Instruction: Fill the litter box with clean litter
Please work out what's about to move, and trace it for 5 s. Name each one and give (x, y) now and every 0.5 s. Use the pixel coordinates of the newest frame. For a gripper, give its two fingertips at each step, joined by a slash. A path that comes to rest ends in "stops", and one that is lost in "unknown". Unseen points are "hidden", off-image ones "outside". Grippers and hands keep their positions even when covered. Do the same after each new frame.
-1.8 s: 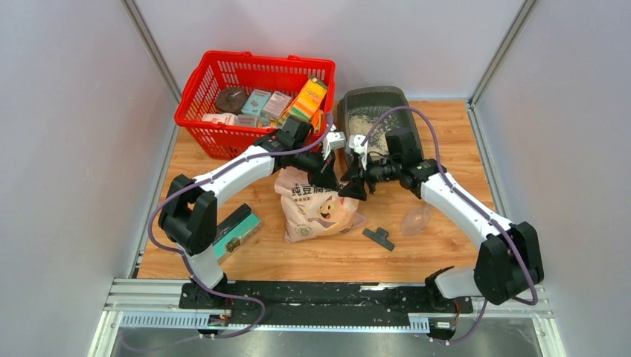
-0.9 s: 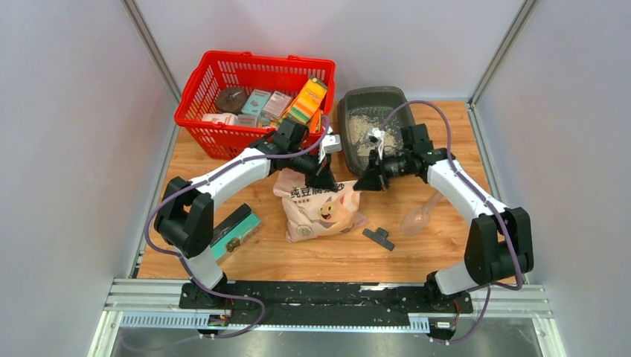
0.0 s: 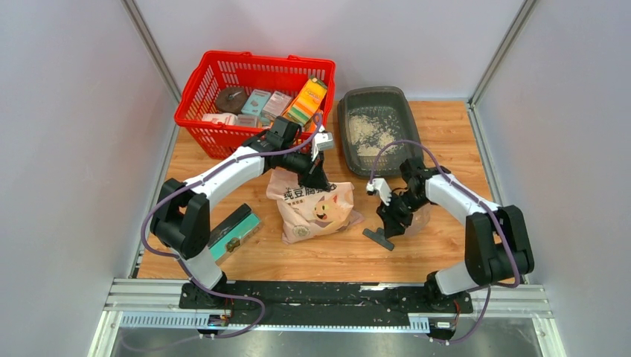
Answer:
black bag clip: (379, 239) (379, 239) (378, 239) (377, 237) (371, 216) (367, 201) (362, 196) (355, 192) (348, 189) stops
robot's right gripper: (385, 236)/(387, 228) (383, 232)/(385, 228) (384, 236)/(387, 231) (383, 234)/(383, 233) (379, 216)/(379, 216) (375, 201)/(375, 201) (367, 198)/(367, 198) (360, 189)/(360, 189) (355, 189)/(355, 189) stops

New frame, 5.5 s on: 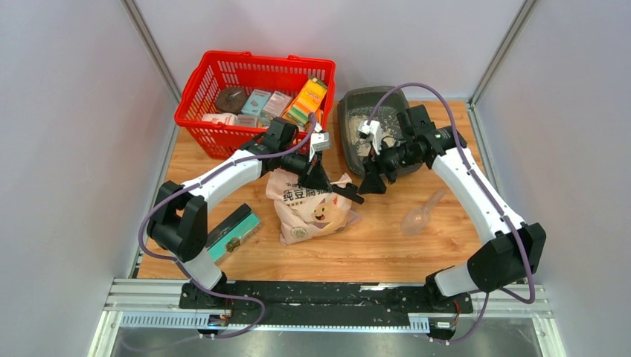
pink cat litter bag: (313, 208) (313, 208) (313, 208) (313, 208) (313, 208) (315, 208) (327, 210) stops
black bag clip: (348, 192) (348, 192) (348, 192) (347, 193) (347, 195) (348, 196) (360, 202) (361, 199) stops
robot's left gripper: (333, 190)/(333, 190) (333, 190)/(333, 190) (333, 191)/(333, 191) (333, 191)/(333, 191) (333, 191)/(333, 191) (333, 189)/(333, 192) (333, 189)/(333, 194) (344, 185)/(343, 194) (352, 193)/(352, 194) stops
robot's right gripper: (359, 191)/(364, 177) (350, 198)/(354, 183) (349, 195)/(354, 181) (350, 194)/(354, 181) (349, 193)/(352, 183) (352, 192)/(352, 191) (365, 196)/(365, 195) (363, 193)/(363, 192) (364, 192)/(364, 192) (369, 184)/(375, 174) (366, 200)/(368, 187)

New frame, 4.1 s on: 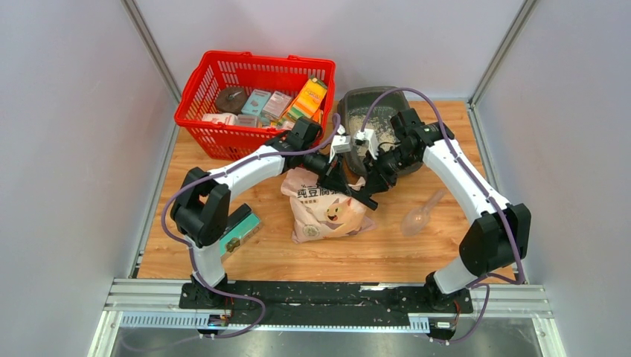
black bag clip: (363, 197) (362, 197) (362, 196) (364, 196) (370, 196) (376, 190) (382, 175) (375, 180) (369, 180) stops
robot's left gripper: (352, 194)/(352, 194) (350, 193)/(350, 193) (350, 193)/(350, 193) (350, 193)/(350, 193) (349, 188)/(349, 195) (349, 191)/(349, 191) (347, 186)/(347, 192) (352, 173)/(351, 186) (359, 174)/(358, 180) stops
robot's right gripper: (364, 193)/(365, 190) (368, 192)/(373, 181) (364, 202)/(367, 189) (364, 196)/(366, 191) (372, 196)/(373, 192) (379, 185)/(380, 180) (387, 178)/(388, 173) (379, 183)/(379, 177) (372, 182)/(373, 177) (370, 186)/(372, 172) (367, 183)/(370, 169)

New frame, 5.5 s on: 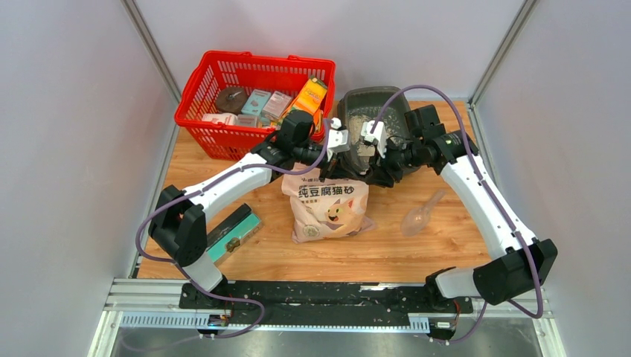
black bag clip: (366, 178) (370, 179) (377, 173) (377, 182) (378, 187) (388, 185) (390, 189) (388, 195) (380, 194) (377, 194) (375, 193)
robot's left gripper: (359, 178)/(359, 178) (360, 171)/(359, 182) (353, 174)/(352, 186) (355, 180)/(353, 192) (358, 190)/(357, 198) (361, 197)/(361, 197) (362, 198)/(362, 198) (363, 198)/(363, 198) (361, 192)/(361, 196) (343, 190)/(342, 197) (340, 196)/(340, 196)
robot's right gripper: (366, 182)/(368, 172) (366, 180)/(367, 178) (375, 173)/(376, 170) (376, 184)/(376, 181) (376, 189)/(376, 186) (388, 185)/(389, 182) (392, 197)/(392, 195) (386, 197)/(386, 194) (377, 194)/(378, 191) stops

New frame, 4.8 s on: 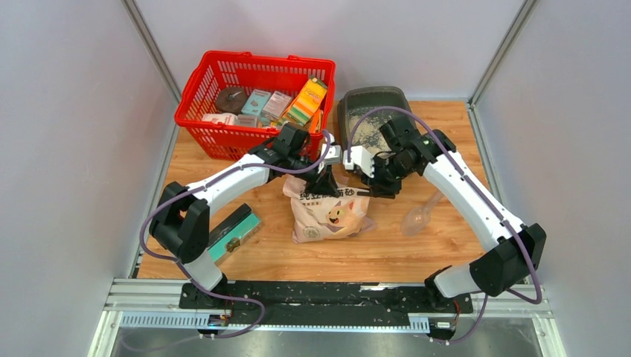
black bag clip: (377, 193) (374, 193) (374, 192) (370, 192) (363, 191) (358, 185) (352, 187) (354, 197) (356, 201) (354, 200) (353, 196)
robot's left gripper: (340, 195)/(340, 196) (339, 195)/(339, 195) (339, 194)/(339, 194) (337, 187)/(337, 193) (312, 181)/(313, 188) (311, 183)/(312, 190) stops
robot's right gripper: (374, 195)/(375, 192) (372, 194)/(372, 192) (373, 193)/(373, 190) (369, 193)/(369, 190) (362, 193)/(362, 190) (356, 187)/(356, 184) (350, 188)/(350, 185) (353, 199)/(353, 197) (354, 203)/(354, 201) (351, 203)/(351, 201) (351, 206)/(352, 189)

